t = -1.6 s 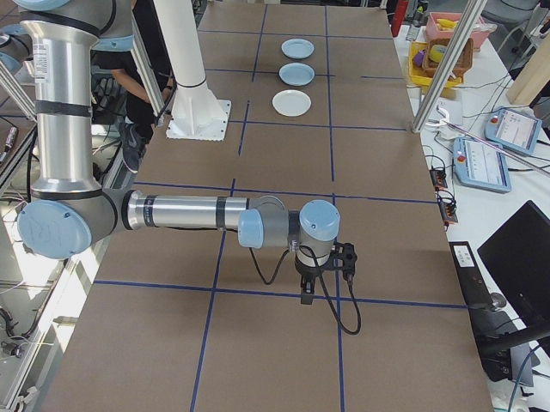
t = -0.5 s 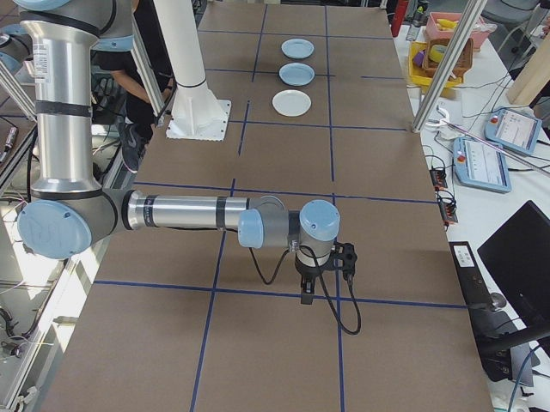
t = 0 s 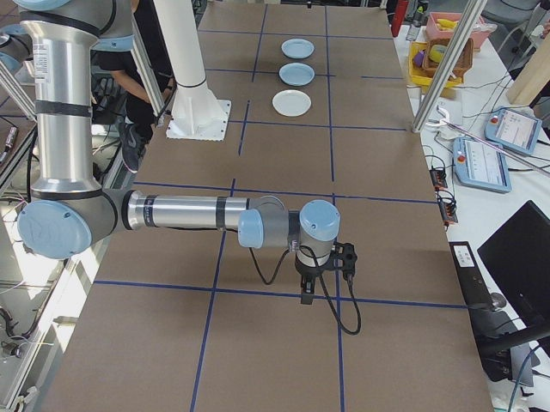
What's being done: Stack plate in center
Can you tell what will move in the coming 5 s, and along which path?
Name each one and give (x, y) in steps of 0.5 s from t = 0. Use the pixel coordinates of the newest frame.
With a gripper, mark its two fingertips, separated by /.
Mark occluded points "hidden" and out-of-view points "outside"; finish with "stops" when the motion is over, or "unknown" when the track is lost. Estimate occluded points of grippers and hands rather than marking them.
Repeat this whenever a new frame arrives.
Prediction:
light blue plate: (297, 48) (297, 48) (297, 48) (297, 48) (298, 48) (299, 49) (300, 49) (299, 44) (298, 35) (300, 44) (301, 54)
left gripper: (309, 8)/(309, 6) (309, 22)/(309, 20) (307, 33)/(307, 30) (305, 39)/(305, 36) (303, 41)/(303, 39) (302, 42)/(302, 40) (301, 43)/(301, 41) (300, 38)/(300, 36) (298, 29)/(298, 27) (298, 37)/(298, 36) (298, 47)/(298, 45)

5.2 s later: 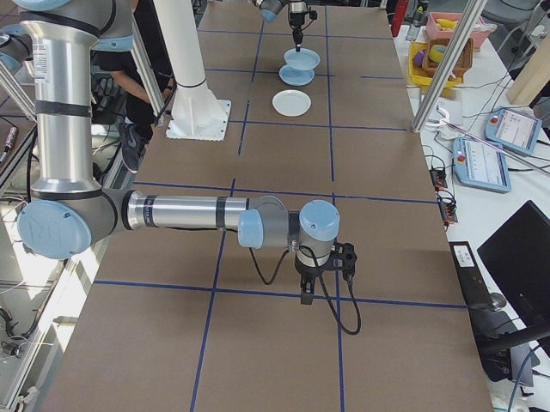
light blue plate: (302, 58) (300, 65) (297, 71) stops
white plate: (291, 103) (291, 103) (291, 103) (291, 103) (291, 103) (291, 103) (291, 103) (291, 103) (293, 93) (295, 84) (296, 73)
left gripper: (298, 51)/(298, 50) (297, 54)/(297, 52) (295, 56)/(295, 53) (294, 68)/(294, 64) (293, 85)/(293, 82) (292, 92)/(292, 89) (290, 94)/(290, 92) (289, 96)/(289, 94) (291, 84)/(291, 83) (293, 73)/(293, 71) (295, 62)/(295, 61)

